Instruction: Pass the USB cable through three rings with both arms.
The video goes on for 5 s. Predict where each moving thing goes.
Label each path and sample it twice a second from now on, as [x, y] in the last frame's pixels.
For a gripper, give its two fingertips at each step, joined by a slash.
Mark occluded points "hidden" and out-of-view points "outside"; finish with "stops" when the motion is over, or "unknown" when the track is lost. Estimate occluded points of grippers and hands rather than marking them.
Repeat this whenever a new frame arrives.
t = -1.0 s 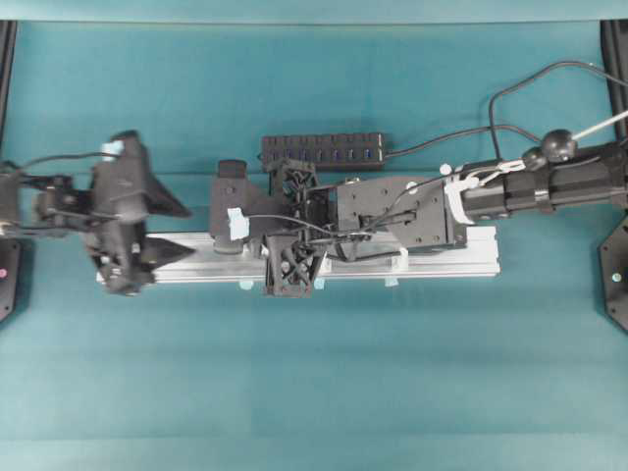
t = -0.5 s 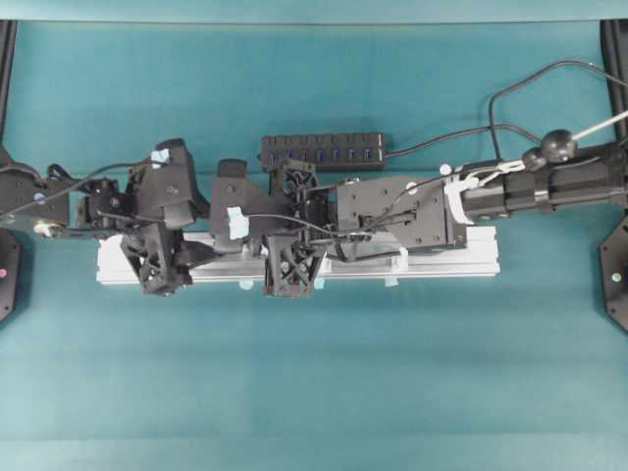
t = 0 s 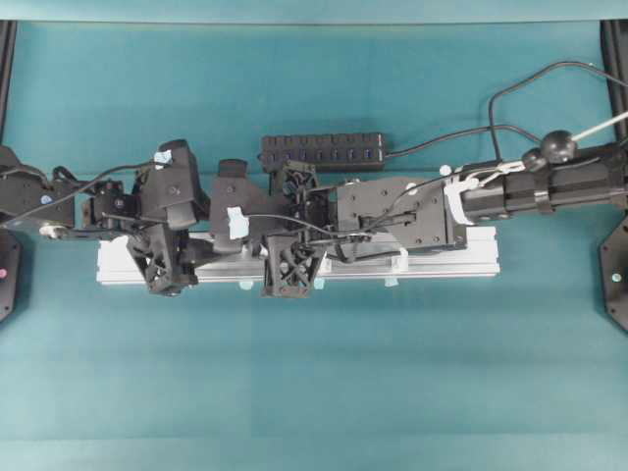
black USB cable: [371, 257] [371, 257] [371, 257] [371, 257] [369, 256] [356, 256] [345, 255] [341, 255] [337, 256] [334, 257] [330, 256]
robot's left gripper: [226, 216]/[231, 253] [231, 227]/[233, 240] [231, 228]/[233, 242] [231, 230]/[233, 244] [227, 234]/[229, 247] [209, 235]/[211, 249] [195, 234]/[197, 247] [196, 232]/[197, 245] [191, 228]/[192, 242] [190, 226]/[191, 240] [185, 229]/[185, 234]
robot's right gripper: [248, 242]/[248, 239] [247, 241]/[247, 238] [248, 242]/[248, 239] [247, 248]/[248, 240] [254, 279]/[258, 218] [256, 271]/[260, 212] [256, 269]/[260, 210] [258, 266]/[263, 205] [280, 263]/[284, 201] [312, 255]/[315, 189] [336, 255]/[338, 185]

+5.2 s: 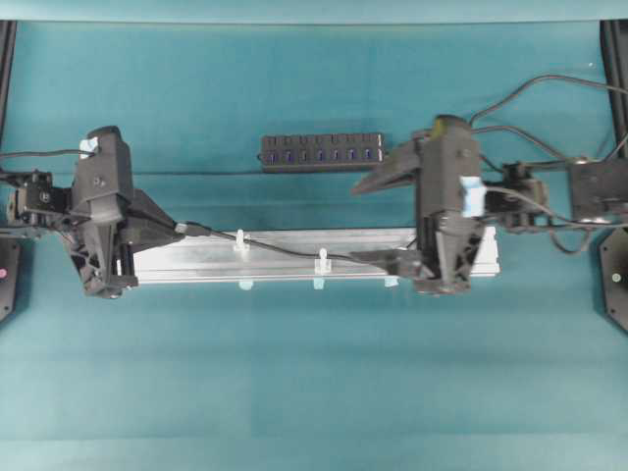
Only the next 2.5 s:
robot's right gripper: [356, 258]/[357, 188] [367, 260]/[369, 190] stops

